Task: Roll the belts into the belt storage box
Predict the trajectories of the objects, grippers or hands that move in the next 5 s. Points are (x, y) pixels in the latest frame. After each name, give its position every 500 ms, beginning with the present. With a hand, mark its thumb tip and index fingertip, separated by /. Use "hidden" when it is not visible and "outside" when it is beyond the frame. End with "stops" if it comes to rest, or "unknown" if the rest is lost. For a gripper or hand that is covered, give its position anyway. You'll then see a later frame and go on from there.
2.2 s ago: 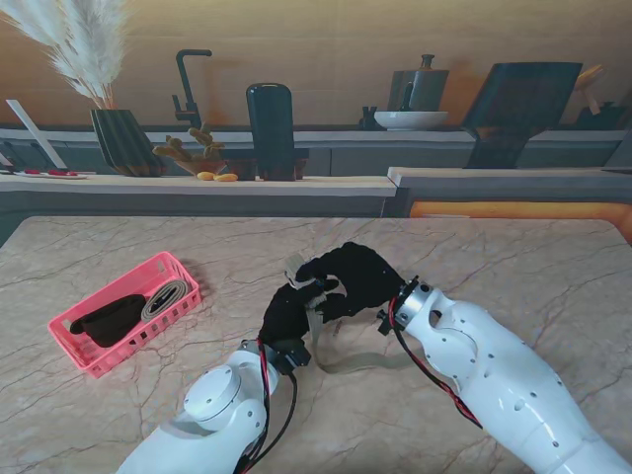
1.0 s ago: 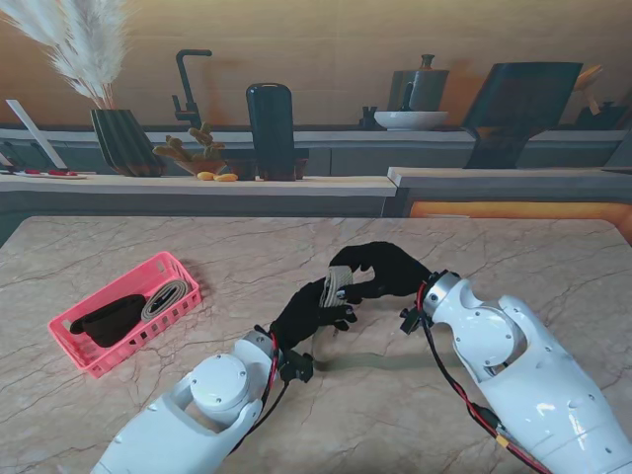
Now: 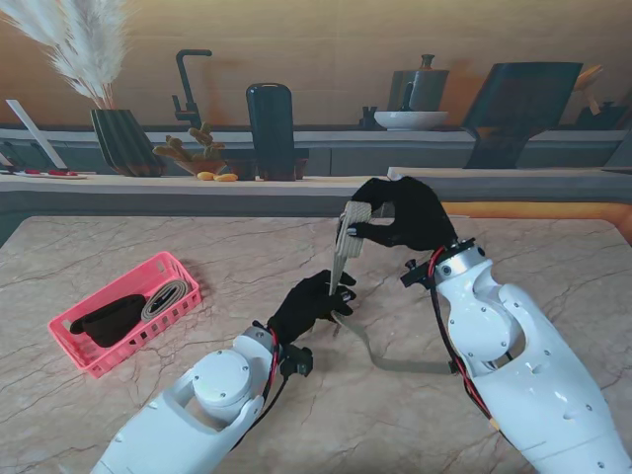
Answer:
grey woven belt: (351, 281) (344, 289) (339, 302) (335, 316) (328, 320) (323, 316) (329, 321) (335, 327) (336, 330) (338, 312) (345, 271)
left robot hand: (349, 295)/(354, 281) (352, 295)/(360, 284) (345, 295)/(351, 285) (337, 295)/(341, 285) (321, 285)/(329, 280) (308, 272)/(322, 273) (326, 286)/(334, 277) (344, 299)/(345, 282) (349, 308)/(348, 287) (351, 304)/(351, 287) (352, 301)/(357, 287)
right robot hand: (349, 231)/(352, 200) (343, 220)/(347, 191) (333, 242)/(333, 214) (322, 264)/(319, 239) (314, 281)/(307, 256) (316, 288)/(303, 257) (328, 291)/(314, 250) (340, 294)/(325, 242) (336, 298)/(323, 259) (340, 275)/(334, 243) (361, 229)/(364, 196)

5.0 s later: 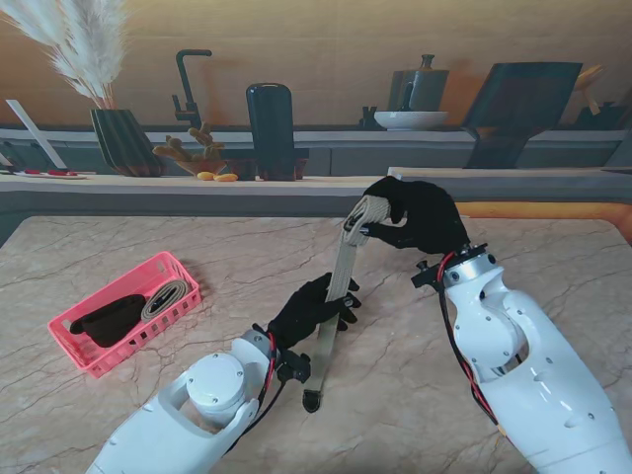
grey woven belt: (345, 271) (334, 303) (328, 298) (326, 298) (323, 298) (331, 290) (342, 279) (353, 268) (349, 266) (335, 276) (325, 268)
left robot hand: (352, 301)/(357, 287) (353, 295)/(363, 299) (326, 280)/(337, 287) (333, 280)/(332, 279) (340, 280)/(327, 269) (345, 288)/(335, 273) (350, 297)/(347, 280) (356, 306)/(359, 287) (358, 312)/(365, 297) (355, 304)/(361, 292) (341, 286)/(342, 285)
right robot hand: (361, 229)/(364, 196) (327, 272)/(323, 243) (325, 277)/(314, 250) (329, 288)/(321, 257) (334, 299)/(329, 265) (343, 289)/(339, 256) (353, 274)/(350, 243) (363, 258)/(361, 229) (353, 257)/(350, 229) (331, 275)/(325, 247) (326, 285)/(316, 258)

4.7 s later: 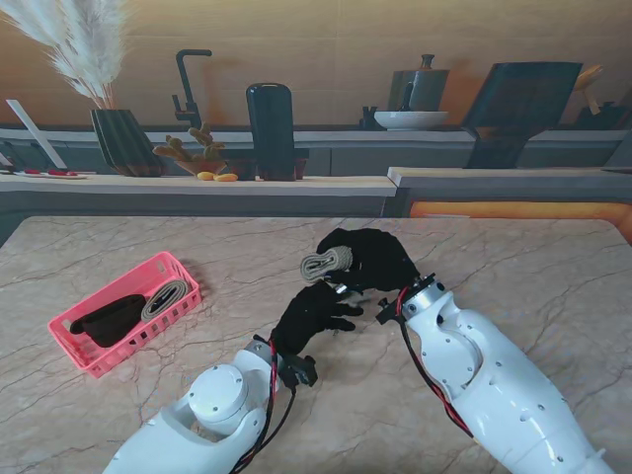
grey woven belt: (329, 269) (322, 268) (316, 267) (310, 266) (299, 262) (216, 270) (147, 281) (140, 289) (141, 291) stops
left robot hand: (344, 288)/(348, 290) (339, 284)/(338, 281) (334, 280)/(328, 272) (328, 276)/(318, 263) (317, 278)/(303, 256) (226, 289)/(210, 260) (150, 302)/(133, 268) (144, 310)/(123, 274) (146, 311)/(121, 273) (147, 314)/(117, 273) (149, 316)/(114, 270)
right robot hand: (327, 277)/(318, 251) (325, 290)/(314, 263) (322, 303)/(311, 275) (321, 314)/(309, 285) (349, 296)/(343, 259) (349, 292)/(345, 260) (349, 289)/(347, 261) stops

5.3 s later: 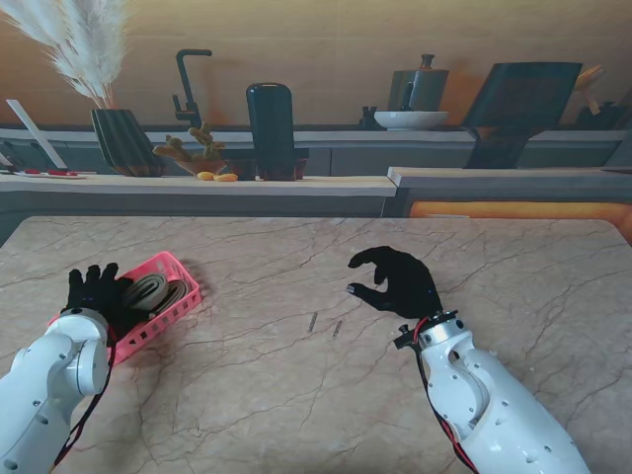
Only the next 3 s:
left robot hand: (151, 315)/(114, 266) (156, 307)/(131, 270) (196, 288)/(176, 258) (254, 295)/(244, 265) (266, 304)/(273, 276) (265, 317)/(271, 288) (267, 320)/(274, 291)
right robot hand: (348, 287)/(349, 266) (348, 287)/(349, 266) (348, 286)/(350, 266) (353, 298)/(351, 267) (357, 313)/(351, 272) stops

